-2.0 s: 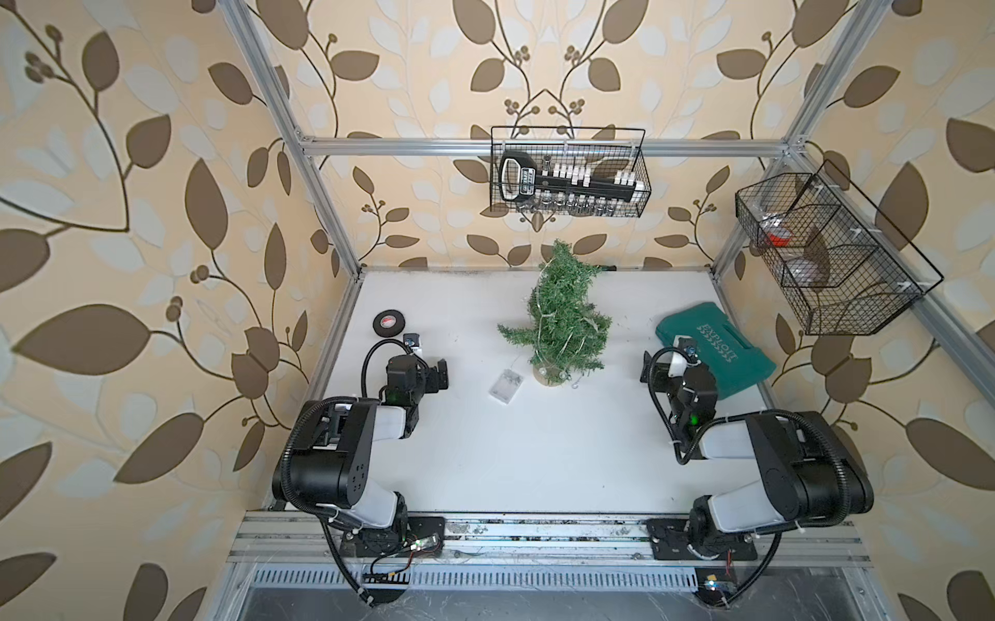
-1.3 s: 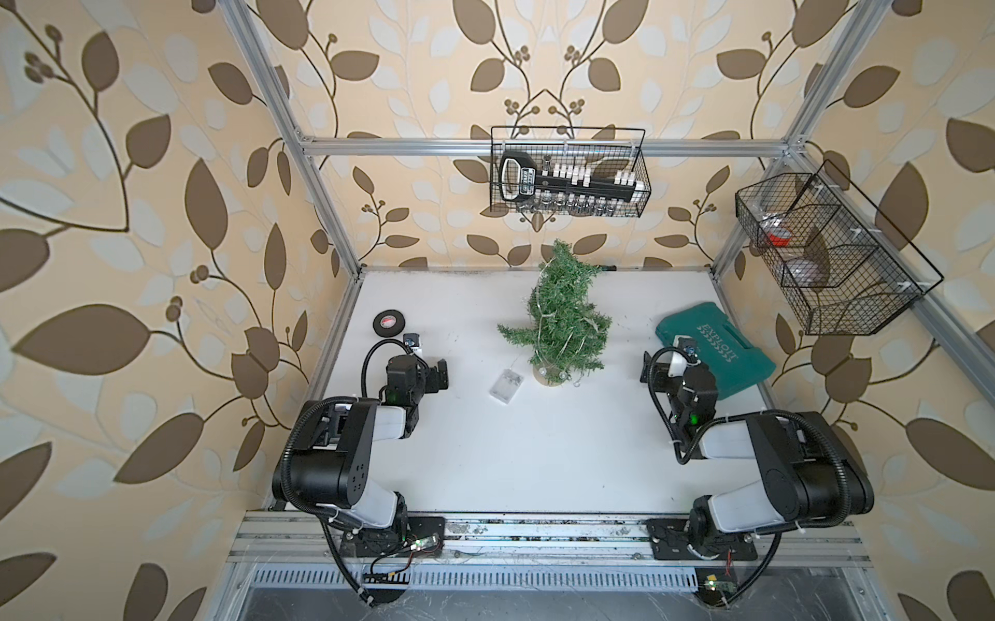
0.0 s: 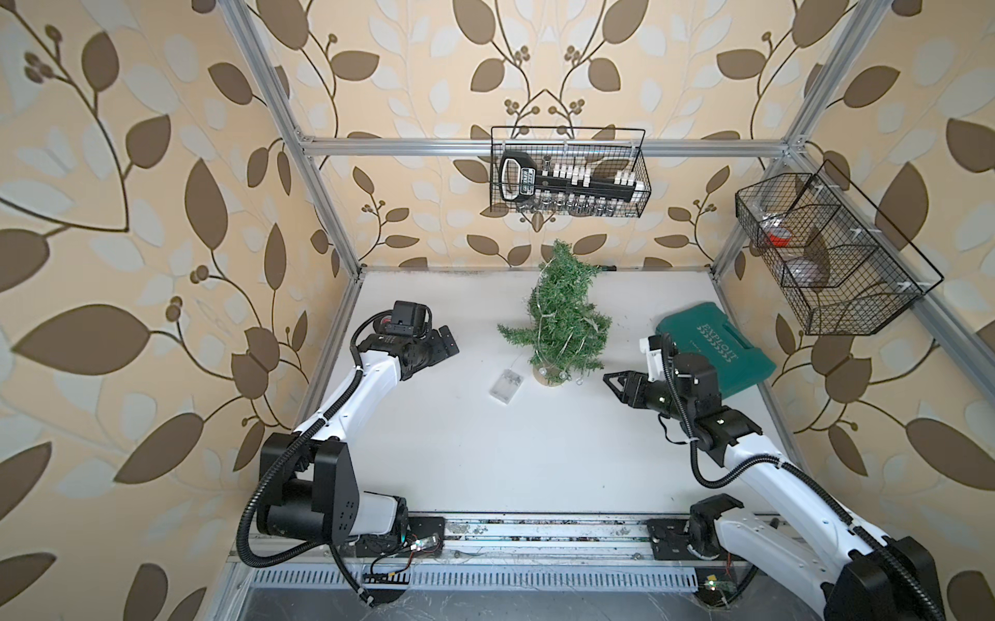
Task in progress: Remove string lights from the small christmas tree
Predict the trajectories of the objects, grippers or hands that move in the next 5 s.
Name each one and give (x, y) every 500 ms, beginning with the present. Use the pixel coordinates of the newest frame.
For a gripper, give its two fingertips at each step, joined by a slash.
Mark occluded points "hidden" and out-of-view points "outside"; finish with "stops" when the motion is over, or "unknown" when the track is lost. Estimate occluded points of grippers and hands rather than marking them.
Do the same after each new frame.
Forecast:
robot's left gripper: (418, 362)/(452, 345) (424, 361)/(457, 343) (426, 363)/(458, 345) (426, 364)/(458, 345) (427, 364)/(459, 345) (427, 363)/(459, 344) (427, 365)/(459, 347) (423, 365)/(454, 346) (423, 366)/(454, 346) (420, 363)/(451, 342) (416, 346)/(442, 321)
robot's right gripper: (605, 377)/(618, 379) (581, 386)/(592, 385) (577, 372)/(580, 372) (595, 364)/(599, 364) (581, 376)/(590, 375) (577, 374)/(586, 372) (579, 383)/(587, 382) (575, 382)/(583, 380) (575, 372)/(577, 371) (594, 364)/(594, 363) (653, 287)/(653, 288)

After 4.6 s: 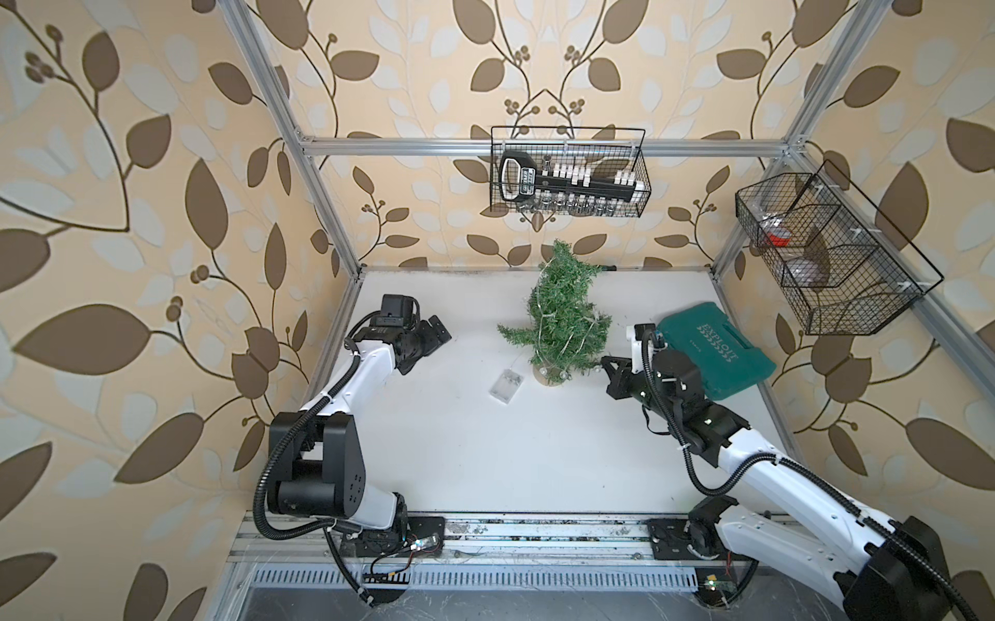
clear string lights: (557, 331) (558, 322) (558, 314) (549, 310) (539, 310) (535, 310) (535, 310) (536, 315) stops
robot's left gripper: (416, 358)/(446, 335) (416, 344)/(442, 318) (423, 330)/(449, 307) (454, 310)/(481, 298) (476, 286)/(502, 280) (492, 294)/(518, 287) (491, 293)/(501, 290) (471, 289)/(472, 289) stops
robot's right gripper: (602, 360)/(603, 360) (652, 264)/(653, 264) (614, 215)/(615, 215) (562, 175)/(563, 175) (503, 195)/(503, 195) (498, 196)/(499, 196) (516, 206)/(517, 206) (525, 224)/(526, 224) (549, 257)/(550, 257) (557, 267)/(557, 267) (553, 271)/(554, 270)

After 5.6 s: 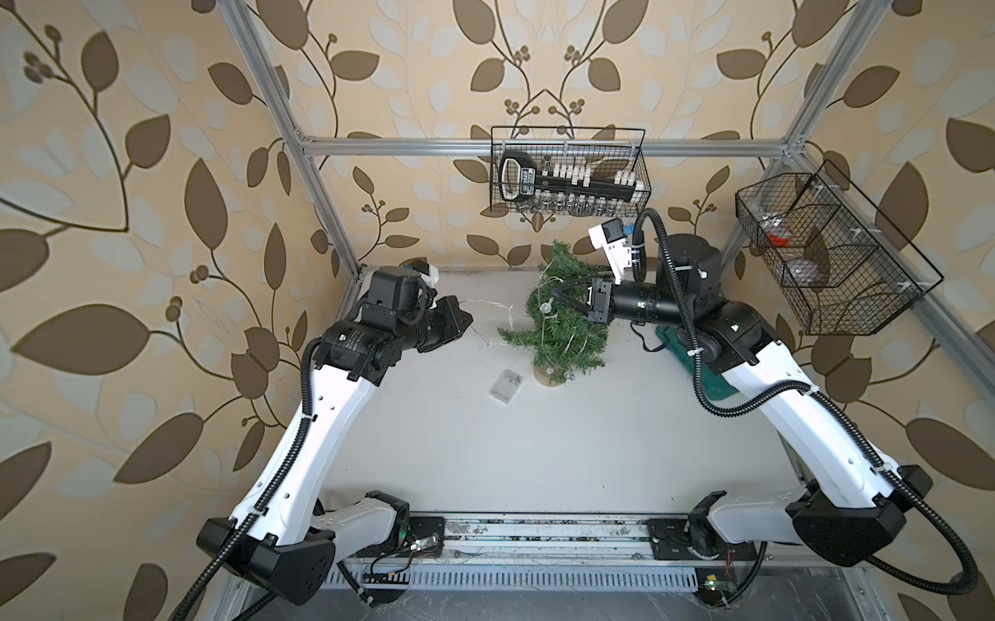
clear string lights: (536, 331) (539, 347) (544, 351) (548, 354) (550, 354) (550, 354) (550, 353) (577, 351) (607, 314) (592, 283) (560, 276)
robot's left gripper: (471, 319)/(472, 319) (482, 364)/(483, 364) (510, 364)/(511, 363) (568, 376)/(568, 376) (576, 369)/(577, 368) (576, 368)/(576, 368) (574, 365)/(575, 365) (539, 345)/(563, 337) (506, 328)/(529, 316) (491, 303)/(513, 291) (514, 262)/(545, 254)
robot's right gripper: (552, 291)/(552, 290) (571, 357)/(572, 357) (565, 379)/(568, 380) (571, 394)/(585, 392) (573, 400)/(585, 388) (561, 385)/(573, 374) (563, 376)/(564, 375) (613, 362)/(614, 361) (681, 272)/(682, 272) (680, 157)/(681, 157) (544, 145)/(544, 145)

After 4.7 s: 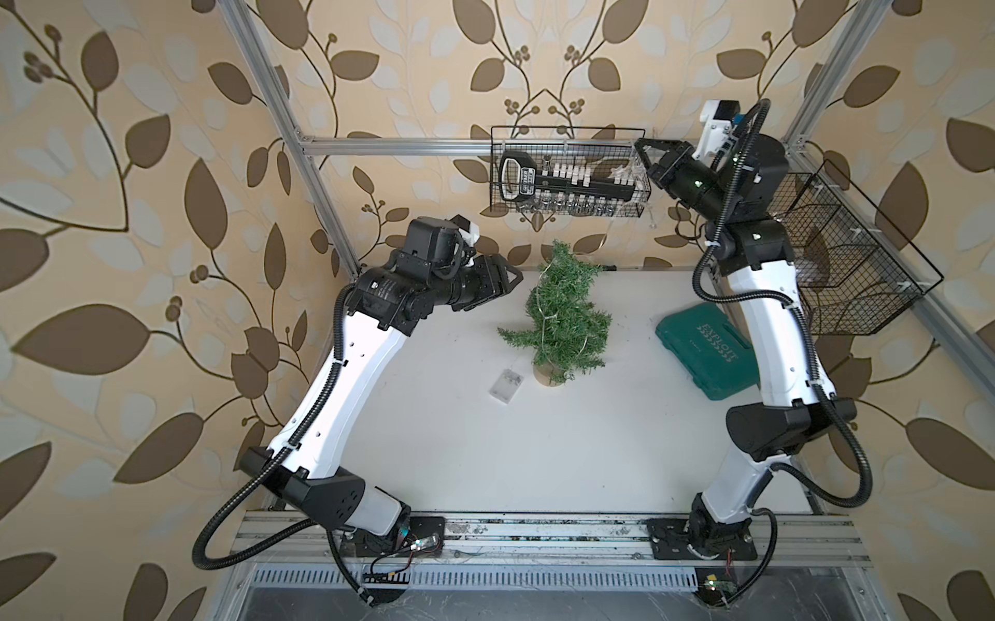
clear string lights: (581, 278) (546, 274) (544, 263) (548, 263) (548, 263) (544, 264) (543, 265) (547, 262) (552, 258) (549, 254) (537, 257)
robot's left gripper: (498, 289)/(522, 278) (509, 251)/(543, 246) (513, 242)/(536, 233) (511, 255)/(534, 244) (520, 246)/(540, 239) (538, 242)/(559, 235) (544, 230)/(562, 225) (548, 217)/(556, 215) (535, 208)/(536, 208) (511, 190)/(511, 190) (473, 174)/(474, 174)
robot's right gripper: (638, 142)/(639, 143) (528, 149)/(528, 149) (545, 141)/(546, 142) (562, 139)/(562, 139) (562, 137)/(562, 137) (549, 140)/(549, 140) (547, 140)/(548, 140) (564, 127)/(564, 127) (578, 127)/(579, 128) stops

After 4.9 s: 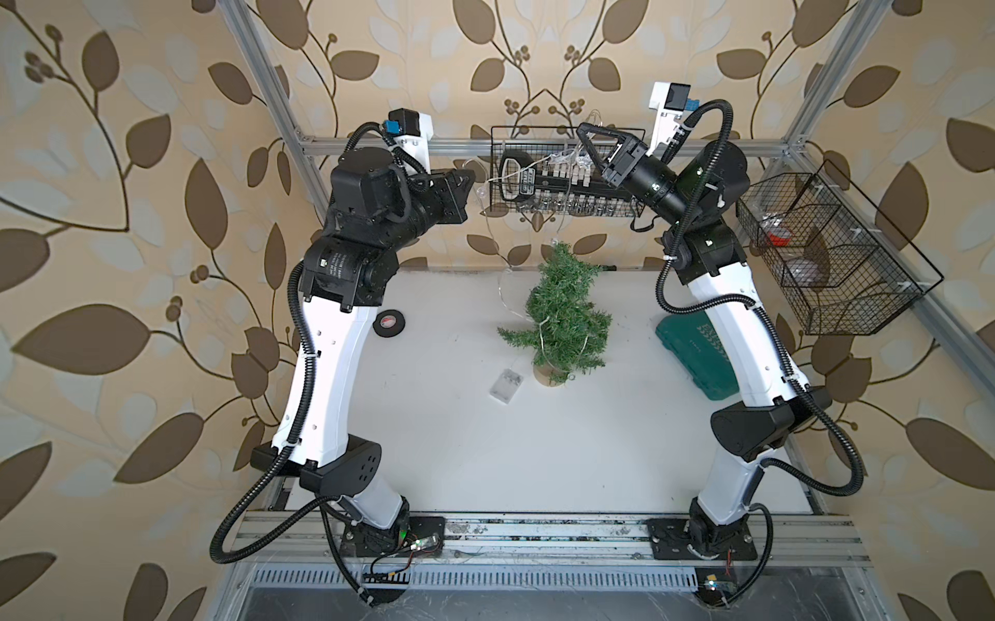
clear string lights: (538, 253) (531, 271) (556, 290) (537, 332) (517, 360) (516, 360) (515, 361) (513, 360) (551, 362) (630, 357) (637, 305)
robot's left gripper: (474, 176)/(475, 176) (481, 244)/(481, 244) (489, 270)/(489, 270) (505, 277)/(505, 276) (516, 283)/(517, 283) (516, 282)/(516, 282) (515, 283)/(515, 283) (514, 283)/(515, 283) (510, 273)/(527, 265) (503, 282)/(522, 274) (497, 278)/(515, 269)
robot's right gripper: (581, 127)/(582, 127) (567, 154)/(567, 154) (624, 201)/(624, 201) (558, 320)/(558, 320) (510, 334)/(517, 327) (495, 333)/(507, 323) (509, 328)/(525, 314) (494, 330)/(505, 321) (548, 323)/(549, 322) (674, 294)/(676, 293) (736, 166)/(737, 166)

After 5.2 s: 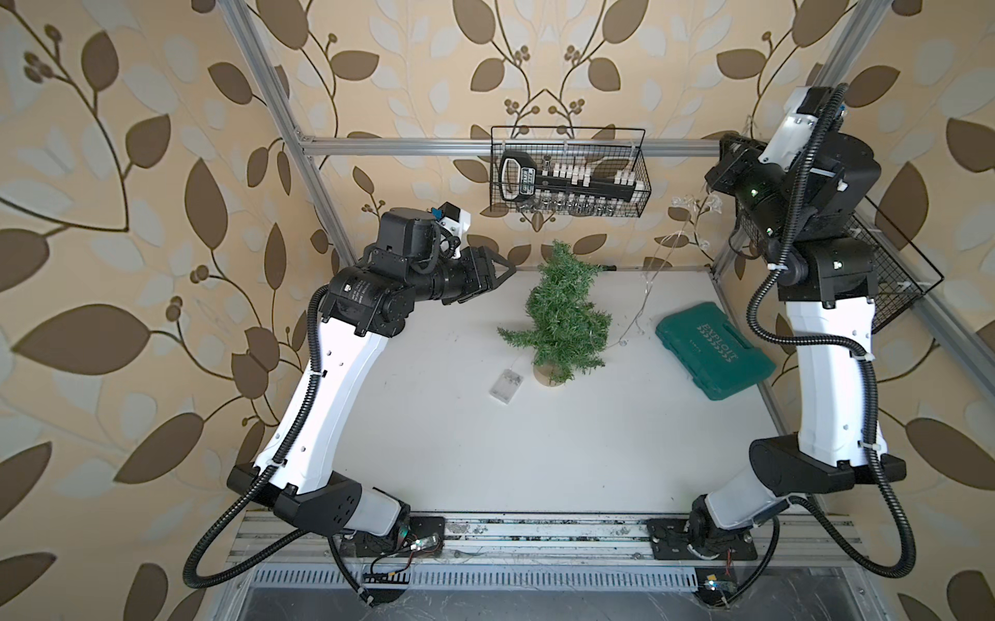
clear string lights: (641, 284) (631, 293) (620, 351) (597, 385) (584, 400) (581, 402) (581, 402) (583, 401) (588, 393) stops
robot's left gripper: (496, 277)/(514, 269) (499, 291)/(517, 282) (502, 298)/(519, 290) (504, 307)/(520, 300) (505, 315)/(520, 308) (505, 316)/(520, 308) (505, 316)/(520, 309) stops
robot's right gripper: (725, 138)/(726, 138) (705, 128)/(706, 128) (677, 276)/(678, 276) (632, 353)/(632, 353) (600, 382)/(603, 381) (590, 373)/(600, 371) (579, 368)/(590, 366) (591, 352)/(592, 351) (621, 349)/(622, 349) (632, 317)/(633, 316) (637, 332)/(638, 331)

